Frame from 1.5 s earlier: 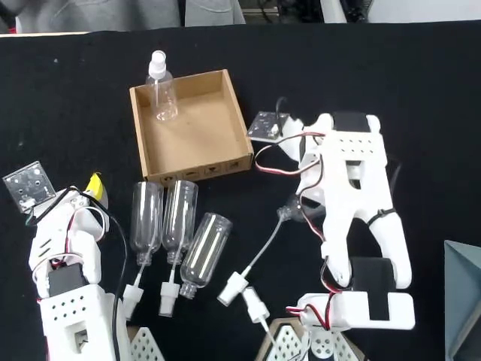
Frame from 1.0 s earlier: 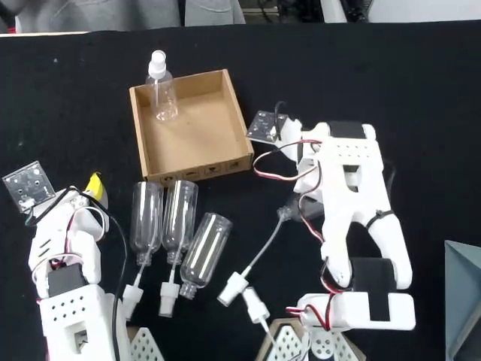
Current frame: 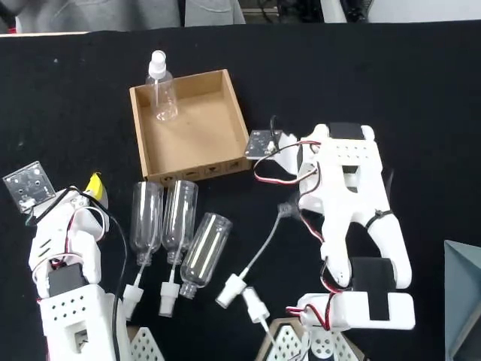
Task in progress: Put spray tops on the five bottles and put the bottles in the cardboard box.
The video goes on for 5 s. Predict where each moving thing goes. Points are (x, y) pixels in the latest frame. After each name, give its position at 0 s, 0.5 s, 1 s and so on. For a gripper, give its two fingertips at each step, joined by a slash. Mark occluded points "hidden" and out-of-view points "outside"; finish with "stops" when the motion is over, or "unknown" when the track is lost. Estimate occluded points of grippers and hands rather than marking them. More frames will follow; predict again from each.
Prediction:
clear plastic bottle: (325, 203) (326, 205) (326, 207) (327, 208) (329, 208) (328, 214) (328, 218) (328, 219) (329, 224) (332, 238) (327, 228)
right gripper: (319, 185)/(320, 222) (319, 186)/(320, 224) (319, 188)/(320, 226) (320, 189)/(318, 228) (324, 190)/(316, 228) (322, 196)/(317, 232) (318, 201)/(318, 236) (318, 204)/(318, 236) (320, 209)/(318, 240) (325, 221)/(318, 251) (325, 210)/(310, 238)

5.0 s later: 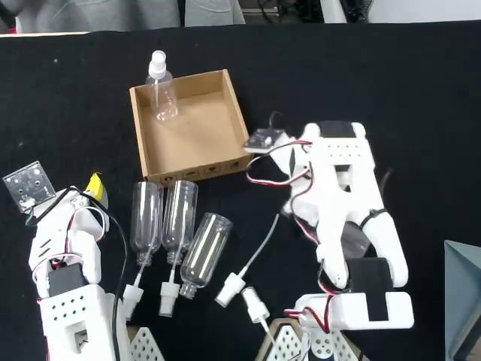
clear plastic bottle: (327, 228) (318, 224) (309, 219) (300, 215) (301, 212) (300, 207) (306, 199) (329, 189) (343, 185) stops
left gripper: (97, 173)/(92, 178) (97, 173)/(92, 178) (97, 173)/(92, 178) (97, 173)/(92, 178) (97, 173)/(92, 178) (97, 173)/(92, 178) (110, 177)/(104, 181) (146, 188)/(140, 190) (190, 220)/(185, 219) (225, 258)/(220, 254) (229, 271)/(222, 265)
right gripper: (325, 210)/(310, 238) (319, 206)/(300, 229) (313, 201)/(290, 220) (307, 197)/(280, 211) (309, 193)/(281, 205) (309, 186)/(280, 196) (317, 176)/(286, 183) (342, 168)/(310, 167) (357, 166)/(325, 160) stops

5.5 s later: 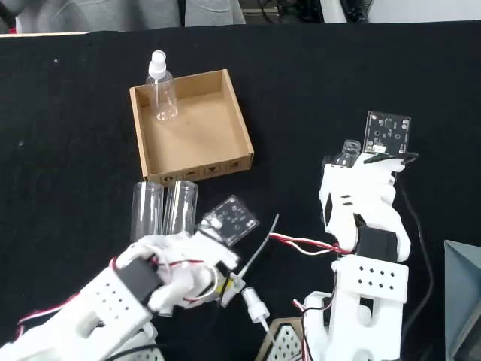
white spray top with tube: (243, 272) (243, 272) (243, 272) (242, 272) (241, 272) hidden hidden (226, 215) (206, 204) (178, 198) (162, 196)
left gripper: (233, 284)/(225, 275) (236, 287)/(225, 277) (239, 290)/(225, 279) (241, 292)/(226, 281) (237, 287)/(226, 280) (231, 274)/(220, 266) (231, 270)/(220, 262) (228, 252)/(216, 244) (205, 233)/(192, 227) (178, 223)/(165, 219) (164, 219)/(151, 216)

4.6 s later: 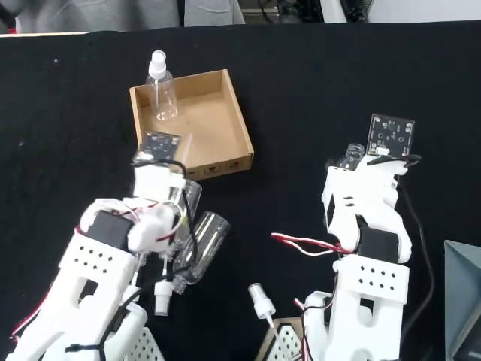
white spray top with tube: (173, 197) (159, 196) (141, 193) (116, 188) (94, 189) (83, 197) (74, 196) (71, 196) (78, 197) (86, 199) (86, 199)
left gripper: (173, 222)/(159, 217) (162, 218)/(149, 215) (148, 212)/(135, 212) (130, 203)/(118, 208) (113, 199)/(102, 207) (102, 202)/(94, 212) (93, 197)/(87, 209) (91, 195)/(85, 207) (93, 194)/(88, 206) (96, 193)/(91, 206) (97, 191)/(91, 206)

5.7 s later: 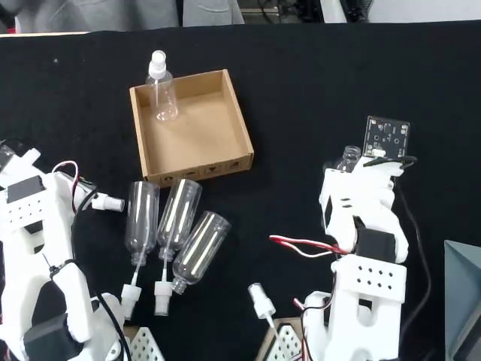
left gripper: (98, 190)/(89, 206) (101, 188)/(87, 205) (104, 189)/(87, 204) (101, 192)/(85, 203) (101, 200)/(84, 202) (106, 214)/(88, 203) (107, 214)/(92, 200) (108, 214)/(97, 198) (111, 217)/(99, 196) (114, 216)/(102, 196) (114, 213)/(104, 196)

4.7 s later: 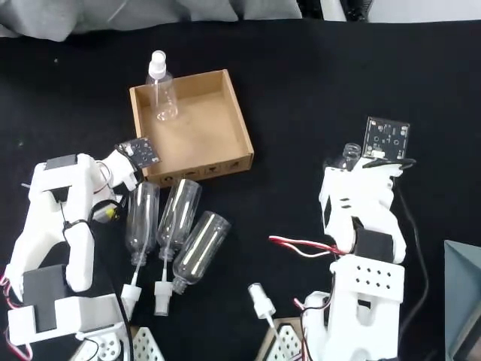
white spray top with tube: (84, 197) (84, 199) (83, 201) hidden hidden hidden hidden hidden hidden hidden (67, 223)
left gripper: (115, 215)/(104, 196) (114, 211)/(105, 195) (115, 218)/(107, 205) (118, 234)/(108, 222) (120, 233)/(110, 221) (121, 223)/(110, 212) (119, 221)/(109, 209) (116, 220)/(106, 208) (113, 218)/(102, 207) (112, 204)/(101, 195) (113, 193)/(101, 185)

